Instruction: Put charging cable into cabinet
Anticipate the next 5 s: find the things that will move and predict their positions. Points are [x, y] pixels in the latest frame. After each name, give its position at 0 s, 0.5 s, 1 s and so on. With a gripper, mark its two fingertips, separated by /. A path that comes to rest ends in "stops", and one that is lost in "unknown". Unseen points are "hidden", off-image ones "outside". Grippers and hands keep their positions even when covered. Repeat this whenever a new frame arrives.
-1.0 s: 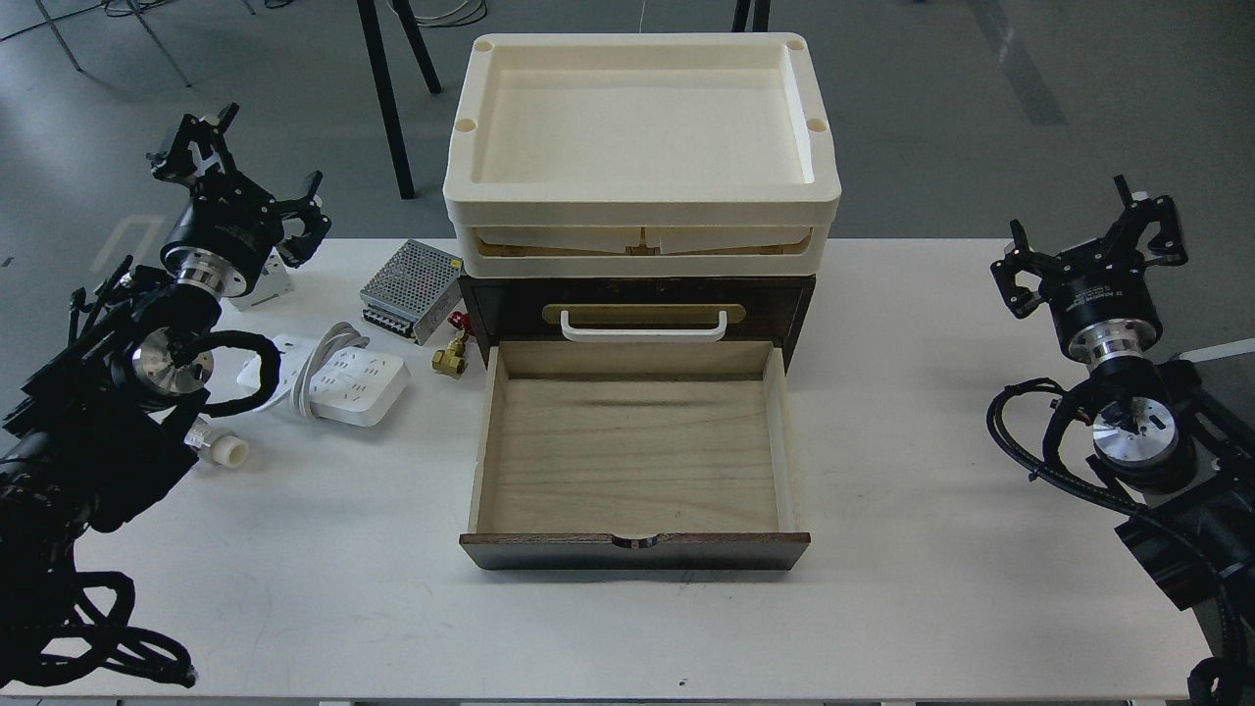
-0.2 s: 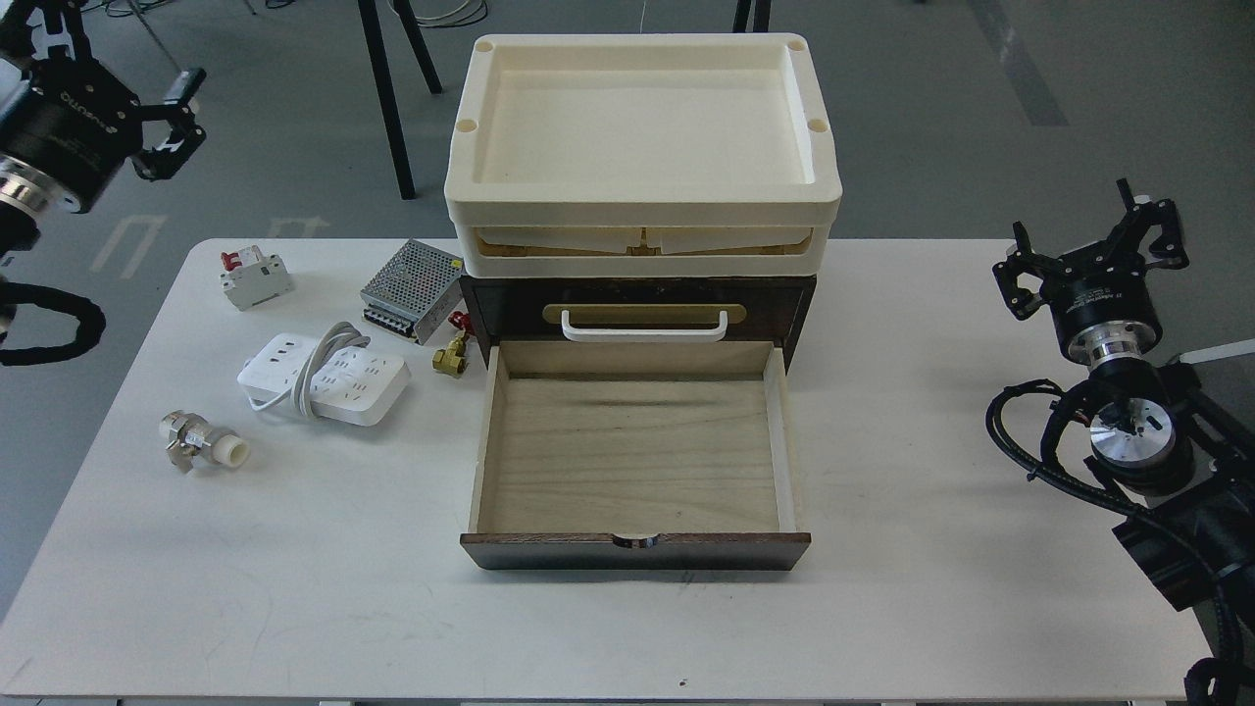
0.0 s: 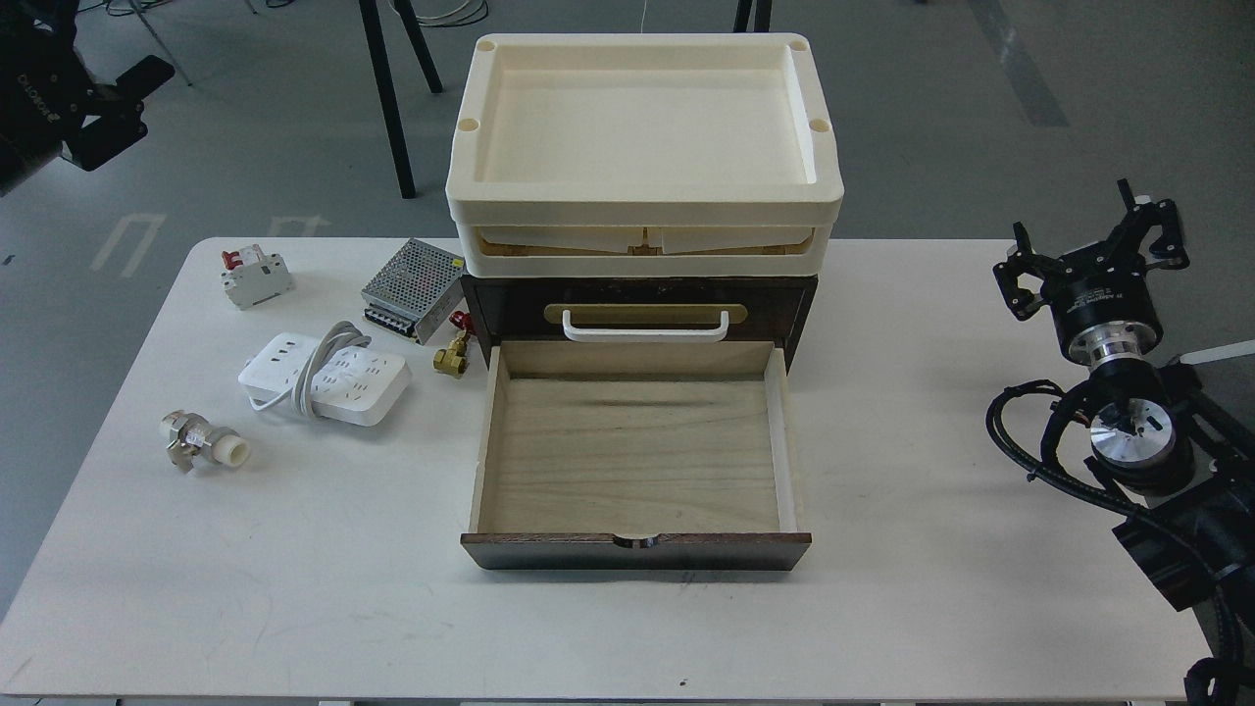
white power strip with coiled cable: [324, 378] [324, 378] [324, 378] [324, 378] [331, 369] [249, 284] [318, 39] [686, 243] [699, 496] [647, 441] [609, 461]
robot's left gripper: outside/[172, 87] [294, 214]/[247, 229] [325, 351]/[277, 340] [328, 358]/[304, 352] [322, 368]/[322, 368] [213, 265]/[213, 265] [287, 21]/[287, 21] [656, 210]/[656, 210] [697, 487]/[697, 486] [642, 429]/[640, 427] [628, 447]/[596, 408]

